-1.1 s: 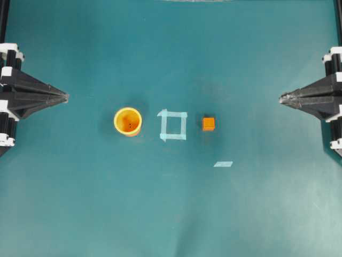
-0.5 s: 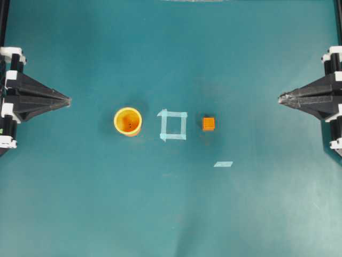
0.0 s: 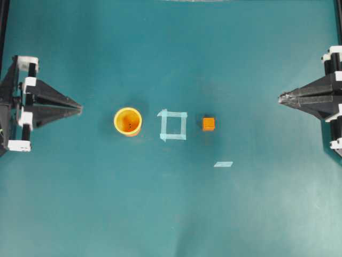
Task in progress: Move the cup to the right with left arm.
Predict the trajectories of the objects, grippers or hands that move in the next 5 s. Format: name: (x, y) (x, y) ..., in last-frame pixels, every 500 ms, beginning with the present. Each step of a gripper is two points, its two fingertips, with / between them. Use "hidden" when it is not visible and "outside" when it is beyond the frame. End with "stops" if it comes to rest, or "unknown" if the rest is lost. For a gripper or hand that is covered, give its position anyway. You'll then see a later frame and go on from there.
orange cup: (128, 122) (128, 122) (128, 122) (128, 122) (128, 122) (129, 123) (130, 123) (131, 122) (140, 119) (174, 117) (216, 116)
left gripper: (82, 107)/(81, 111) (97, 103)/(95, 131) (113, 109)/(112, 136) (113, 106)/(114, 133) (119, 108)/(120, 135) (125, 110)/(128, 137) (132, 111)/(136, 138) (137, 111)/(141, 139) (147, 108)/(150, 136) (180, 105)/(184, 134) (221, 105)/(224, 134)

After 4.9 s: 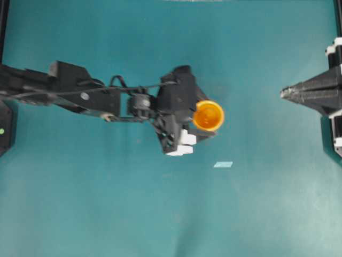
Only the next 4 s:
orange cup: (208, 116) (242, 117) (263, 118) (276, 122) (285, 118) (289, 118) stops
left gripper: (213, 105)/(216, 134) (246, 105)/(248, 135) (266, 107)/(269, 136) (277, 111)/(280, 140) (285, 106)/(289, 135) (288, 106)/(292, 135) stops

